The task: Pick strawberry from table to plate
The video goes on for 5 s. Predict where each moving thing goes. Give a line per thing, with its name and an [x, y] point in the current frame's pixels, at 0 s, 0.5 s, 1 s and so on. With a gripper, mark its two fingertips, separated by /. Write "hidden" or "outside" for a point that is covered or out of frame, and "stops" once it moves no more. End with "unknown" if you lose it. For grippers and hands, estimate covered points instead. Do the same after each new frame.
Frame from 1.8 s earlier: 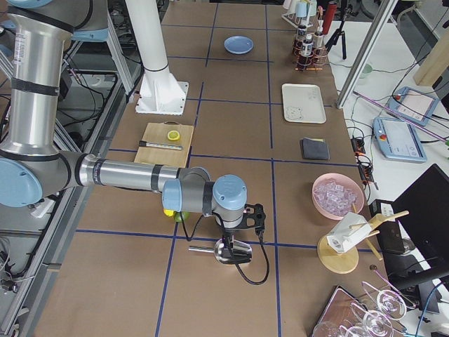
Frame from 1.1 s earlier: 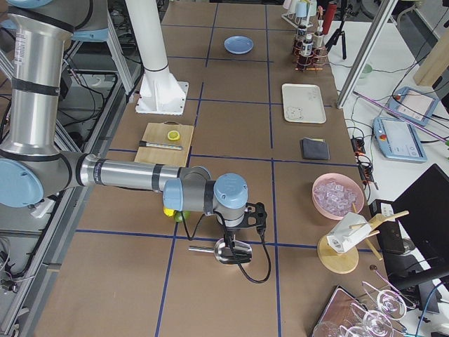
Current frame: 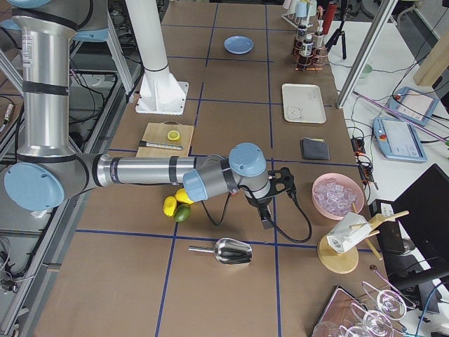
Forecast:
blue plate: [239, 45] [239, 45] [238, 45] [238, 46] [237, 46] [241, 47] [249, 49] [249, 73] [245, 89] [240, 95] [236, 99]
robot's left gripper: outside [265, 6]/[258, 11] [255, 26]/[252, 30] [244, 35]/[242, 37] [239, 39]/[238, 41] [239, 40]/[239, 41] [248, 42]/[248, 42] [254, 64]/[254, 64] [240, 86]/[240, 86] [238, 89]/[238, 89] [238, 88]/[237, 90]
robot's right gripper: [262, 199]/[269, 223] [259, 198]/[268, 221] [260, 192]/[270, 214] [260, 191]/[270, 213] [260, 192]/[270, 214] [259, 193]/[269, 215] stops

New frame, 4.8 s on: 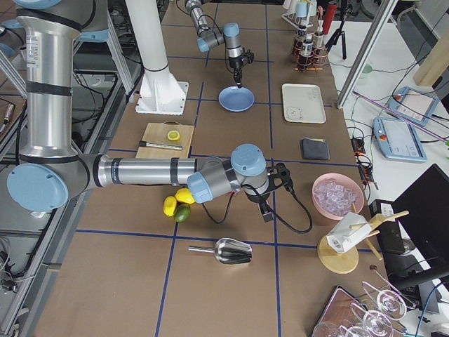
red strawberry: [232, 192] [232, 192] [232, 192] [232, 192] [232, 192] [232, 192] hidden [236, 182] [244, 160] [247, 121] [247, 97]
robot's left gripper: [238, 89]/[238, 89] [246, 77]/[243, 82] [273, 30]/[266, 37] [273, 0]/[268, 7] outside/[259, 3] stops
robot's right gripper: [258, 194]/[267, 216] [260, 189]/[269, 211] [259, 161]/[268, 180] [250, 144]/[256, 161] [235, 154]/[239, 171] [231, 175]/[235, 191] [233, 184]/[237, 199] [234, 190]/[236, 195] [247, 156]/[249, 161] [253, 104]/[254, 108] [247, 95]/[247, 98]

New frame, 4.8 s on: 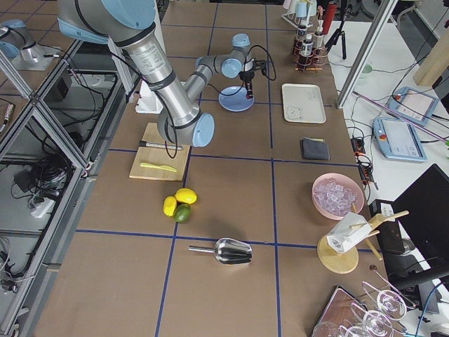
red strawberry: [248, 96] [243, 97] [238, 99] stops
robot's right gripper: [250, 95]/[250, 99] [243, 96]/[243, 99] [240, 98]/[240, 101] [239, 97]/[239, 102] [254, 94]/[256, 104] [276, 122]/[284, 135] [279, 178]/[293, 195] [261, 216]/[271, 238] [249, 230]/[254, 254] [245, 232]/[250, 257] [244, 233]/[249, 258]

